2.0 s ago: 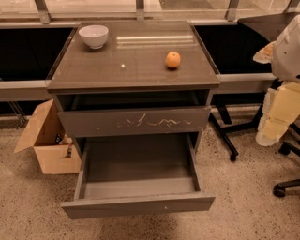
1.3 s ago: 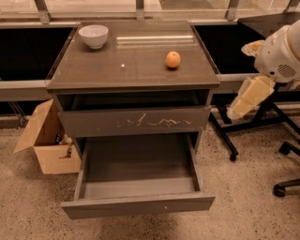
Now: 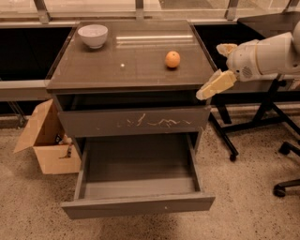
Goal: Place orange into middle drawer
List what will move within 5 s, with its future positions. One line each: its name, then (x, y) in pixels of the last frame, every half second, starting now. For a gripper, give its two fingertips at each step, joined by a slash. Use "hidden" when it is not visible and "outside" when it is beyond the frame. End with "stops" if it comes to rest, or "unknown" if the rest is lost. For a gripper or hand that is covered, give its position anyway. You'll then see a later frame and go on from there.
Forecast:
orange: (173, 60) (173, 60) (173, 60) (173, 60) (173, 60) (168, 60) (167, 58) (169, 55) (170, 52) (170, 70) (170, 88)
robot gripper with yellow fingers: (199, 96)/(218, 48) (186, 86)/(209, 46) (176, 80)/(200, 46) (167, 77)/(193, 47) (161, 74)/(182, 51) (162, 70)/(173, 56) (163, 67)/(172, 55) (165, 65)/(173, 52) (167, 63)/(175, 49) (169, 81)/(174, 66) (170, 99)/(173, 82)

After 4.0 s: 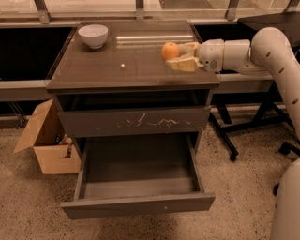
orange: (170, 52) (170, 70) (170, 88) (169, 101) (167, 105) (169, 120) (171, 136) (171, 149) (171, 153) (170, 159) (169, 165)
robot gripper with yellow fingers: (167, 63)/(175, 49) (169, 81)/(174, 66) (170, 99)/(173, 82) (170, 113)/(172, 95) (168, 116)/(170, 98) (170, 131)/(172, 114) (172, 146)/(174, 130) (171, 158)/(174, 144) (171, 162)/(174, 148) (170, 168)/(174, 154) (168, 173)/(173, 160)

